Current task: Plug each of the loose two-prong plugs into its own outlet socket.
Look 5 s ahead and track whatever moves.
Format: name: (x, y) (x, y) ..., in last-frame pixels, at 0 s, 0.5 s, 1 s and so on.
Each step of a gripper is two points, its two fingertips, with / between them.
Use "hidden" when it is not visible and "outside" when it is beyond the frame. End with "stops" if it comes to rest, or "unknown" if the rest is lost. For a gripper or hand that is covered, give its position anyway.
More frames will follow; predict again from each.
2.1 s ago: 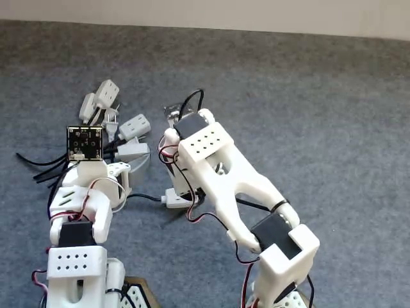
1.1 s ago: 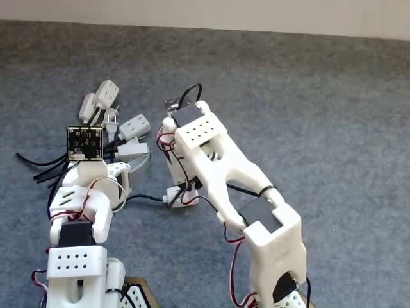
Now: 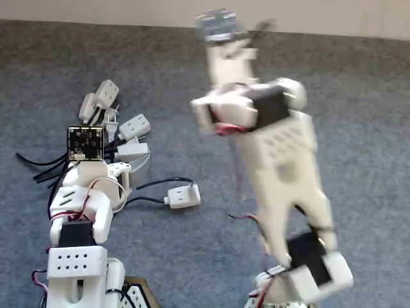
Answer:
white outlet socket: (183, 196) (183, 196) (184, 196) (186, 195) (182, 194) (177, 191) hidden hidden hidden hidden hidden
white two-prong plug: (192, 191) (193, 191) (194, 190) (200, 189) (194, 187) (190, 182) hidden hidden hidden hidden hidden
left gripper: (101, 160)/(94, 160) (119, 180)/(104, 170) (145, 201)/(124, 180) (178, 204)/(160, 181) (181, 208)/(167, 184) (156, 183)/(146, 169) (106, 143)/(94, 130) outside outside outside (50, 94)/(30, 78)
right gripper: (221, 109)/(242, 103) (259, 150)/(283, 146) (268, 204)/(292, 200) (269, 209)/(293, 205) stops

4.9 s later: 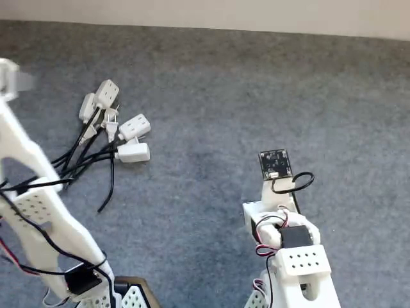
white outlet socket: (135, 127) (135, 127) (135, 127) (135, 127) (135, 128) (130, 114) (137, 113) (160, 165) (165, 203) stops
white outlet socket: (133, 153) (133, 153) (133, 153) (133, 153) (133, 154) (133, 156) (134, 162) (135, 170) hidden (134, 169) (134, 169)
left gripper: (31, 83)/(10, 67) (113, 129)/(98, 112) (136, 139)/(120, 119) (136, 139)/(122, 121) (138, 137)/(123, 120) (132, 126)/(121, 110) (133, 126)/(125, 109) (152, 178)/(149, 160) (156, 205)/(152, 186) (150, 183)/(143, 162) (135, 160)/(127, 142)

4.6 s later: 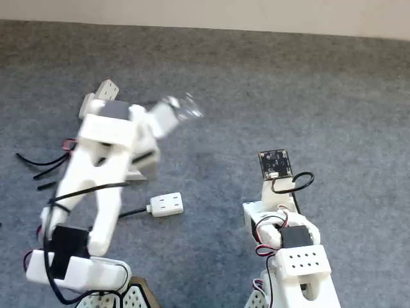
white outlet socket: (106, 94) hidden hidden hidden (104, 90) (104, 90) (103, 89) (101, 87) (109, 78) (104, 99) (100, 108)
white two-prong plug: hidden hidden (116, 114) (120, 94) (111, 95) (102, 101) hidden hidden hidden hidden hidden
left gripper: (149, 178)/(141, 157) (132, 155)/(124, 138) (114, 132)/(107, 119) (113, 106)/(105, 95) (77, 106)/(65, 93) (63, 117)/(48, 103) (79, 116)/(65, 102) (93, 107)/(82, 96) (103, 96)/(93, 86) (98, 114)/(86, 103) (87, 119)/(72, 105)

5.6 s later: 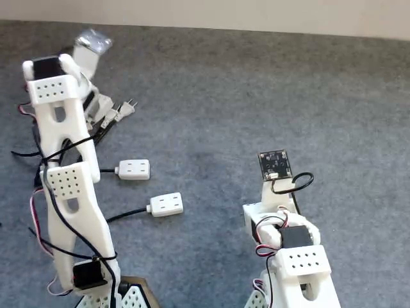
white outlet socket: (100, 108) (96, 93) (101, 94) (105, 101) hidden hidden hidden (108, 103) hidden hidden hidden
white two-prong plug: hidden hidden hidden (115, 104) (117, 107) (121, 113) (124, 118) (124, 119) (124, 119) (125, 122) (127, 137)
white two-prong plug: (126, 110) (126, 110) (126, 110) (126, 110) (126, 109) (126, 108) (127, 106) (127, 106) (127, 106) (128, 108) (129, 123)
left gripper: (95, 120)/(82, 103) (92, 109)/(81, 96) (96, 110)/(86, 98) (103, 118)/(90, 104) (109, 125)/(96, 109) (115, 132)/(104, 116) (121, 138)/(112, 122) (111, 129)/(99, 114) (112, 130)/(102, 117) (117, 134)/(109, 123) (120, 141)/(111, 129)

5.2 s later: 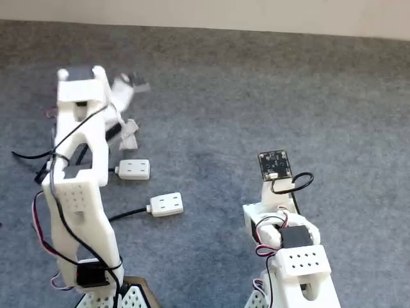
white two-prong plug: (127, 143) (119, 136) (122, 137) hidden hidden hidden (256, 203) (256, 205) (257, 205) (257, 205) hidden
white two-prong plug: (129, 128) (113, 123) hidden hidden (116, 123) (116, 123) (116, 123) (116, 123) hidden (116, 123) (116, 123)
left gripper: (122, 143)/(111, 132) (107, 139)/(95, 123) (124, 150)/(113, 131) (122, 150)/(116, 139) (116, 121)/(110, 112) (182, 167)/(178, 158) (232, 200)/(230, 191) (245, 199)/(241, 185) (178, 177)/(166, 162) (121, 205)/(106, 191) (117, 218)/(108, 209)
right gripper: (269, 209)/(293, 205) (268, 209)/(292, 205) (268, 209)/(292, 205) (268, 209)/(292, 205) (287, 200)/(311, 199) (316, 204)/(343, 206) (337, 216)/(363, 223) (343, 223)/(368, 233) (315, 208)/(335, 202) (277, 201)/(291, 180) (259, 217)/(263, 193)

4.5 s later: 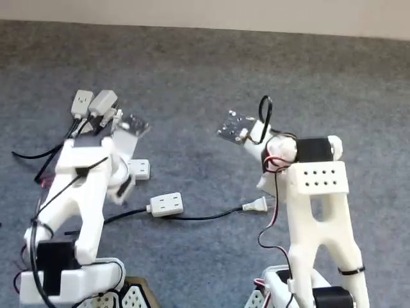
white two-prong plug: (257, 205) hidden hidden hidden hidden hidden hidden hidden (219, 154) (194, 147) (184, 160)
left gripper: (121, 205)/(106, 191) (117, 218)/(108, 209) (117, 218)/(108, 209) (117, 218)/(108, 209) (117, 218)/(108, 209) (117, 218)/(108, 209) (117, 218)/(108, 209) (117, 210)/(106, 200) (127, 197)/(112, 186) (170, 180)/(141, 165) (177, 182)/(138, 162)
right gripper: (277, 201)/(291, 180) (259, 217)/(263, 193) (256, 214)/(258, 201) (258, 224)/(260, 211) (261, 233)/(262, 220) (260, 238)/(261, 224) (260, 236)/(262, 226) (239, 197)/(245, 189) (212, 155)/(222, 148) (187, 144)/(197, 139) (177, 156)/(188, 151)

